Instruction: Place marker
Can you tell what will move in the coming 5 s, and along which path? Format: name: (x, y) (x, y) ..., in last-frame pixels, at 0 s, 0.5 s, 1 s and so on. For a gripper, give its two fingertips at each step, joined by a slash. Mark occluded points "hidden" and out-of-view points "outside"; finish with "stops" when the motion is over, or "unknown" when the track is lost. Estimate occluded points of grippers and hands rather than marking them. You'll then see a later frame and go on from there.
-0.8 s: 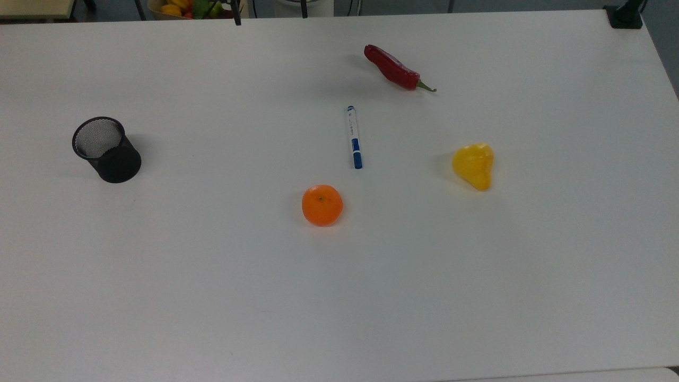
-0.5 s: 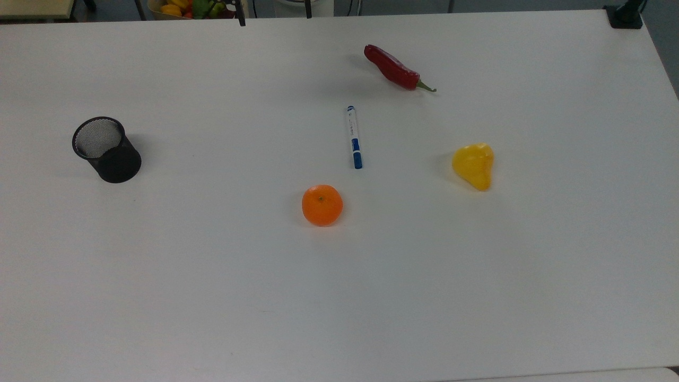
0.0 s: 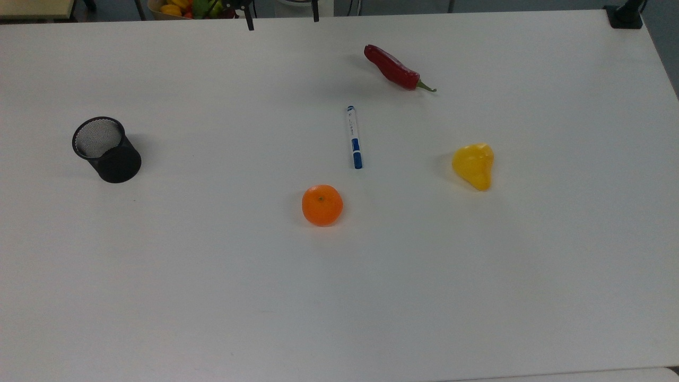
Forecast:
white marker with blue cap: (354, 137) (354, 137) (354, 137) (354, 137) (354, 137) (354, 137) (354, 136) (354, 132) (335, 82) (296, 51) (251, 27)
gripper: (256, 28)/(317, 21) (276, 57)/(332, 49) (292, 106)/(343, 97) (312, 128)/(359, 122) (328, 135)/(373, 131) (337, 144)/(371, 140) (352, 144)/(364, 143) (354, 139)/(362, 139) (335, 91)/(344, 91) (294, 54)/(304, 54) (255, 33)/(265, 33)

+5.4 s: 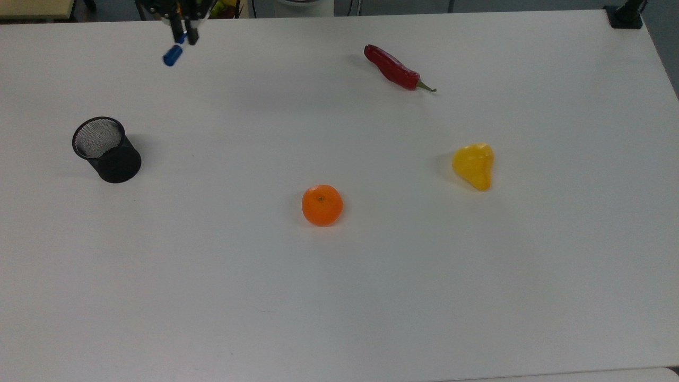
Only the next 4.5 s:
white marker with blue cap: (187, 33) (96, 90) (69, 125) (70, 138) (89, 143) (98, 151) stops
gripper: (181, 43)/(192, 44) (89, 94)/(99, 97) (62, 128)/(71, 132) (64, 141)/(73, 145) (81, 146)/(89, 149) (71, 140)/(96, 151) (47, 118)/(95, 139) (45, 66)/(98, 86) (128, 21)/(184, 38) (219, 18)/(280, 25)

